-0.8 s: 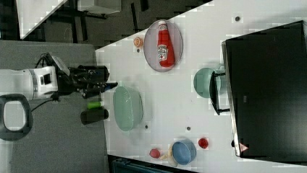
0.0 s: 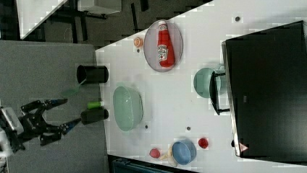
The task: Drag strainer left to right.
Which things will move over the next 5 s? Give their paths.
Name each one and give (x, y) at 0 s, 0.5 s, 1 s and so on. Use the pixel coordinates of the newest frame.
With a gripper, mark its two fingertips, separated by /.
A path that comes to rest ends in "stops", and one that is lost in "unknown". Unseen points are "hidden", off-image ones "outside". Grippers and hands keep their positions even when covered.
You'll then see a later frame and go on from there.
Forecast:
green oval strainer: (128, 108) (128, 108) (128, 108) (128, 108) (128, 108) (129, 108) (130, 108) (134, 106) (146, 102) (157, 101) (168, 102)
robot gripper: (81, 119)/(68, 100) (95, 125)/(84, 107) (108, 122)/(102, 106) (121, 117)/(119, 101) (128, 117)/(125, 100) (134, 118)/(132, 98) (135, 118)/(134, 98) (140, 116)/(139, 96) (152, 109)/(152, 88) (164, 109)/(164, 87) (176, 110)/(176, 87)

